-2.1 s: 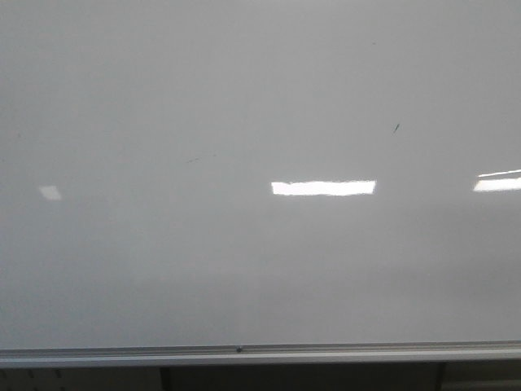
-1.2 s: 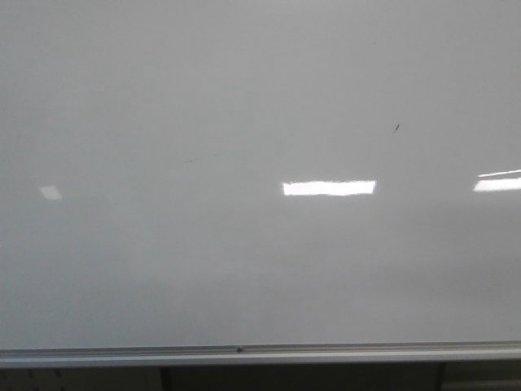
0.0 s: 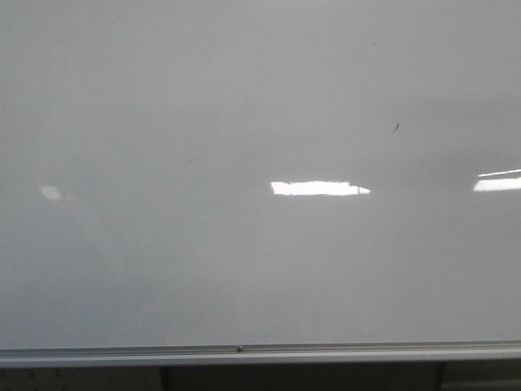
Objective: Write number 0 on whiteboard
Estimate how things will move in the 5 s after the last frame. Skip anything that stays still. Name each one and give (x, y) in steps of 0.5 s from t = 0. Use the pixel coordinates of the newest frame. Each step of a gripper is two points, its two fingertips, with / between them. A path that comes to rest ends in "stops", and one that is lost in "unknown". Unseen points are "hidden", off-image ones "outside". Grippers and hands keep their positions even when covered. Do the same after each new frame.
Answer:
taped whiteboard marker: hidden hidden hidden hidden hidden hidden hidden (160, 170) (209, 167) (225, 165) (225, 165)
robot's left gripper: outside outside outside outside outside outside outside (70, 224)/(76, 228) (161, 276)/(158, 283) (167, 275)/(164, 281) (167, 275)/(164, 281)
robot's right gripper: outside outside outside outside outside outside outside outside outside outside/(371, 35) (294, 14)/(317, 74)

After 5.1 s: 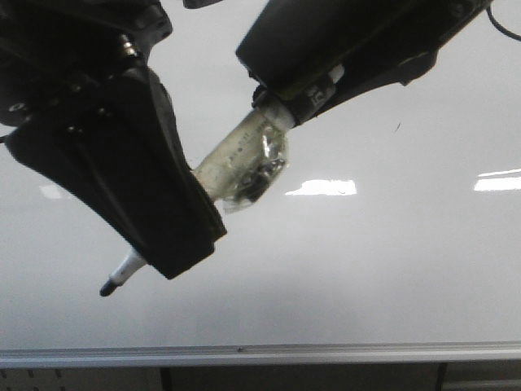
taped whiteboard marker: (225, 165) (225, 165) (270, 207) (370, 175) (438, 77) (396, 0) (374, 4) (368, 21) (385, 44) (389, 40) (383, 13)
robot's left gripper: (167, 275)/(164, 281) (170, 272)/(167, 280) (192, 249)/(187, 278) (192, 250)/(187, 279) (188, 263)/(187, 265) stops
robot's right gripper: (298, 26)/(314, 67) (301, 36)/(311, 61) (303, 39)/(313, 64) (436, 135)/(448, 138) outside outside outside outside outside outside outside

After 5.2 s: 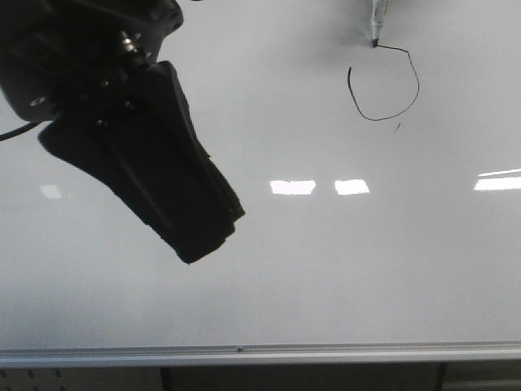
taped whiteboard marker: (380, 0) (361, 0) (342, 0) (323, 11) (304, 41) (285, 71) (281, 80) (230, 108) (41, 123) hidden hidden
robot's left gripper: (188, 263)/(188, 263) (188, 263)/(188, 263) (188, 263)/(188, 263) (205, 250)/(205, 252) (261, 204)/(289, 200) (272, 204)/(285, 197) (273, 204)/(277, 202) (232, 228)/(234, 231) (21, 186)/(29, 187) outside outside
robot's right gripper: outside outside outside outside outside/(400, 20) outside outside outside outside outside outside

